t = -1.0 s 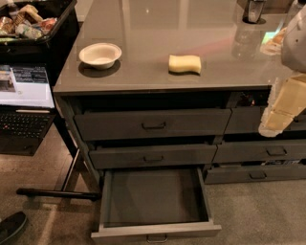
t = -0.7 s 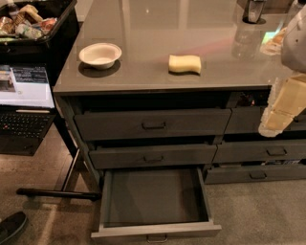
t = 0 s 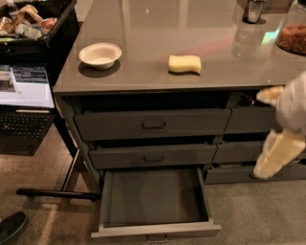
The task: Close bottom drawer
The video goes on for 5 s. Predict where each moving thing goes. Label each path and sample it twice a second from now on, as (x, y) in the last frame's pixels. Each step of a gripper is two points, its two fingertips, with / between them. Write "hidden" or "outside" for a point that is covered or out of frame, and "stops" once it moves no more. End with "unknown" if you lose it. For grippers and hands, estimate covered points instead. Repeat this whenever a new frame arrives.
robot gripper: (258, 96)/(258, 176) (248, 138)/(244, 207) (237, 165)/(224, 221) (234, 170)/(222, 225) (232, 172)/(220, 226) (226, 188)/(217, 231) (219, 209)/(215, 233) (213, 227)/(213, 234) (210, 235)/(210, 238) (204, 237)/(204, 239) (200, 233)/(200, 240)

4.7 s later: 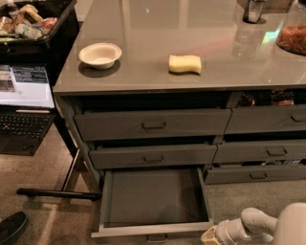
dark gray drawer with metal handle: (156, 204) (156, 200) (155, 195) (155, 188) (153, 176) (153, 176) (153, 176) (153, 174) (153, 168) (153, 163) (153, 161)
robot gripper: (202, 237)/(202, 240) (200, 230)/(199, 240) (197, 224)/(196, 241) (194, 215)/(193, 241) (193, 201)/(190, 238) (190, 202)/(188, 233) (186, 200)/(185, 217) (181, 196)/(182, 200) (182, 187)/(180, 200) (185, 178)/(180, 206) (189, 177)/(182, 210)

